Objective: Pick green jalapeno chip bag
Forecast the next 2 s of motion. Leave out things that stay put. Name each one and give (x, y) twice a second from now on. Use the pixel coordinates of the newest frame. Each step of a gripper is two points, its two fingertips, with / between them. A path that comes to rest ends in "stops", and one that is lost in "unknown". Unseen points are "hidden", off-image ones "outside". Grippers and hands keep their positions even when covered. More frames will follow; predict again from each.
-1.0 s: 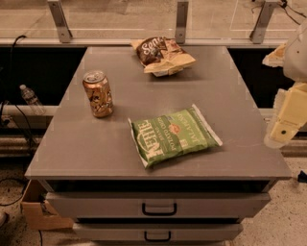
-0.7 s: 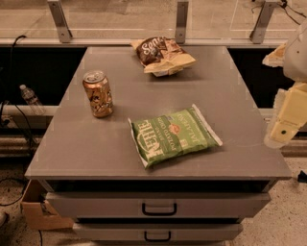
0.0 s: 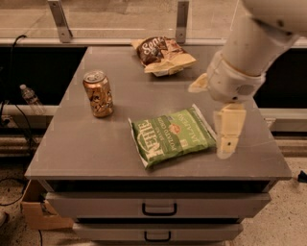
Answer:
green jalapeno chip bag: (173, 136) (173, 136) (173, 137) (176, 129) (183, 110)
robot gripper: (224, 156)/(190, 90) (199, 160)/(164, 109) (179, 155)/(156, 124) (177, 137)/(164, 119) (179, 112)/(175, 101)

